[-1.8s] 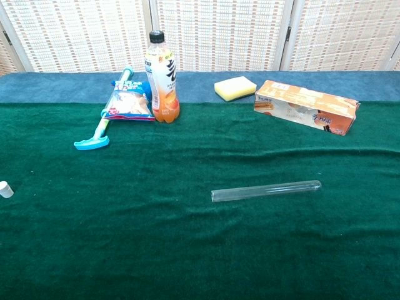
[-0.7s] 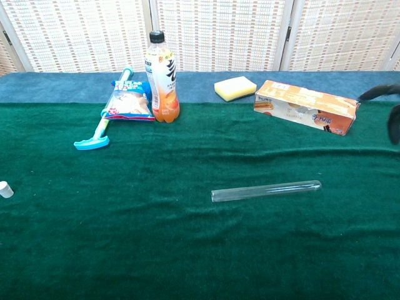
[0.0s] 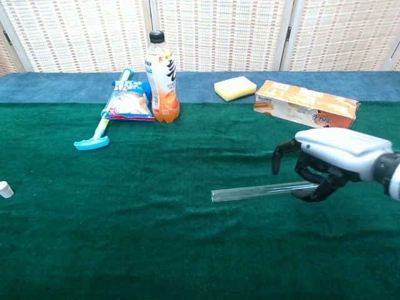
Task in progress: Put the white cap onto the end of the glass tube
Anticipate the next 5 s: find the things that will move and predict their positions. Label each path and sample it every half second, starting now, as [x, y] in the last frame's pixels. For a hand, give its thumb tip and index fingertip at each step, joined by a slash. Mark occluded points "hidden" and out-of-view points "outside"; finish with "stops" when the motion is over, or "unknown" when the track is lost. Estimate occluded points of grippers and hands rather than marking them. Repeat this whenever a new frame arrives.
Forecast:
clear glass test tube: [267, 191] [267, 191] [266, 191] [265, 189] [281, 161] [309, 126] [319, 121] [318, 126] [319, 128] [320, 129] [314, 131]
white cap: [5, 189] [5, 189] [5, 189] [5, 189] [5, 189] [5, 189] [5, 189] [5, 189] [5, 189] [5, 190] [7, 178]
left robot hand: outside outside outside outside outside outside [0, 183]/[5, 164] [0, 191]/[6, 175] [0, 192]/[6, 181] [0, 191]/[7, 182] [1, 181]/[9, 171]
right robot hand: [294, 193]/[275, 172] [283, 196]/[267, 180] [275, 199]/[263, 186] [273, 196]/[264, 184] [288, 169]/[279, 157] [315, 135]/[307, 121] [324, 130]/[318, 117] [324, 134]/[317, 122] [325, 136]/[318, 124] [325, 138]/[319, 125] [320, 140]/[313, 127]

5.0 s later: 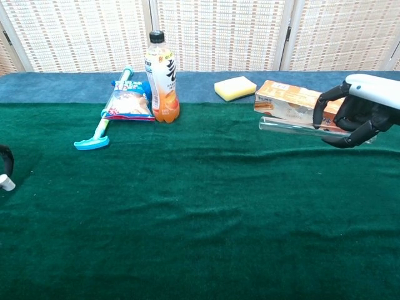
clear glass test tube: [317, 131] [265, 132] [215, 136] [185, 138] [175, 138] [169, 138] [166, 137] [161, 136] [159, 136] [159, 137] [181, 139]
white cap: [6, 182] [21, 120] [59, 95] [95, 92] [104, 92] [106, 92] [106, 92] [107, 92] [107, 92] [106, 97] [129, 116]
left robot hand: [0, 185]/[8, 175] [14, 124]/[20, 111] [51, 99]/[58, 85] [86, 96]/[94, 81] [95, 97]/[103, 82] [97, 97]/[106, 82] [97, 97]/[106, 82] [99, 96]/[107, 81] [101, 97]/[109, 82] [99, 103]/[107, 88] [81, 120]/[107, 42]
right robot hand: [323, 139]/[316, 127] [273, 144]/[268, 131] [223, 149]/[221, 136] [193, 152]/[192, 140] [183, 152]/[182, 140] [177, 152]/[176, 139] [173, 151]/[172, 139] [168, 151]/[167, 138] [164, 150]/[164, 137] [164, 151]/[164, 139] [191, 151]/[189, 138]

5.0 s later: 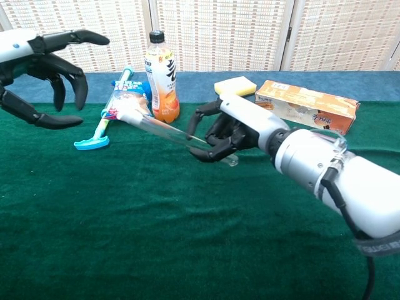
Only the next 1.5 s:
clear glass test tube: [181, 139] [221, 166] [219, 166] [217, 166]
white cap: [129, 116] [171, 169] [170, 172] [169, 174]
left robot hand: [81, 120]/[107, 42] [44, 127]/[68, 54] outside outside
right robot hand: [191, 151]/[189, 138] [228, 173]/[224, 161] [264, 144]/[250, 128] [292, 120]/[272, 102]

